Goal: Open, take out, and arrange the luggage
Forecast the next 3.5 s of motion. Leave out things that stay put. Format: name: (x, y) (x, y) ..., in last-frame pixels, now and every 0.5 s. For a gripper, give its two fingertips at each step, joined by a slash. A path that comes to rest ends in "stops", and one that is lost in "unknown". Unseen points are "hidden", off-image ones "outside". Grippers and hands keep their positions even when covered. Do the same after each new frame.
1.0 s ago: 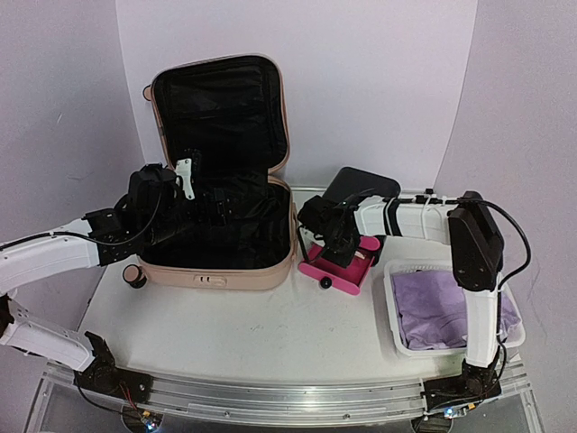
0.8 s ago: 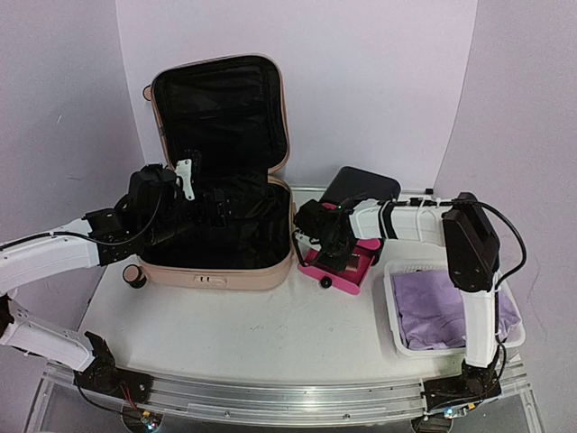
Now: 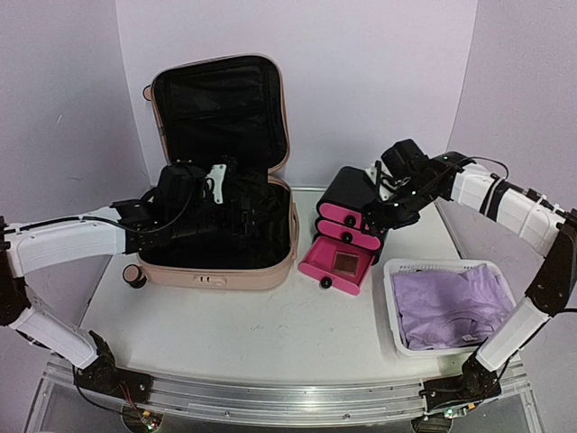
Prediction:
pink drawer with black knob: (336, 265) (336, 265) (337, 264) (343, 256) (348, 248) (349, 244) stops
robot's left gripper: (238, 211)/(267, 214) (314, 284)/(325, 295) (332, 291)/(339, 299) (341, 276)/(351, 288) (343, 250)/(361, 270) (347, 250)/(368, 272) (345, 251)/(366, 270) (315, 251)/(335, 272)
robot's right gripper: (362, 230)/(386, 223) (372, 197)/(392, 203) (359, 188)/(371, 193) (358, 189)/(370, 194) (358, 191)/(370, 197) (358, 193)/(369, 199) (358, 195)/(369, 202) (384, 189)/(413, 199)

